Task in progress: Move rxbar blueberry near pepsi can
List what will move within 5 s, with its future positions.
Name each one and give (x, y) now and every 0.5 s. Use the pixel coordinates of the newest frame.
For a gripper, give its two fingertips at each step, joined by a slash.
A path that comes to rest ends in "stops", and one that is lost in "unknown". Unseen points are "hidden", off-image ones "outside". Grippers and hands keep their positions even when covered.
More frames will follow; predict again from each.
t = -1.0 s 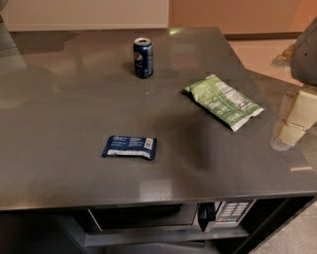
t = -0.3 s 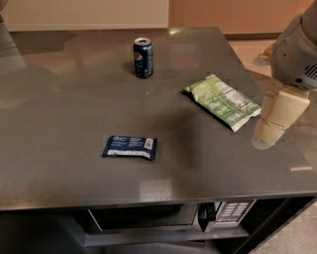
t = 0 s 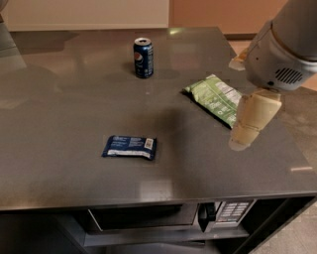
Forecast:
blue rxbar blueberry snack bar: (130, 147) (130, 147) (130, 147) (130, 147) (130, 147) (130, 147) (130, 147) (130, 149) (129, 153) (142, 130) (155, 107)
robot gripper: (238, 148)/(232, 65) (202, 151)/(197, 74) (170, 157)/(168, 84) (156, 164)/(156, 94) (141, 172)/(143, 103) (138, 174)/(140, 107) (135, 177)/(137, 112) (135, 169)/(136, 128) (136, 161)/(136, 143) (148, 138)/(148, 121) (160, 115)/(160, 99)

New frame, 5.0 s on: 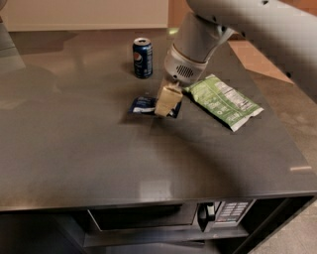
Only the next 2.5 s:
blue rxbar blueberry snack bar: (155, 107) (152, 93) (148, 78) (144, 79) (143, 79) (148, 84)
robot gripper: (160, 115)/(160, 99) (157, 99)/(157, 86) (153, 84)/(153, 72) (147, 84)/(148, 73) (146, 84)/(147, 73) (149, 85)/(150, 73)

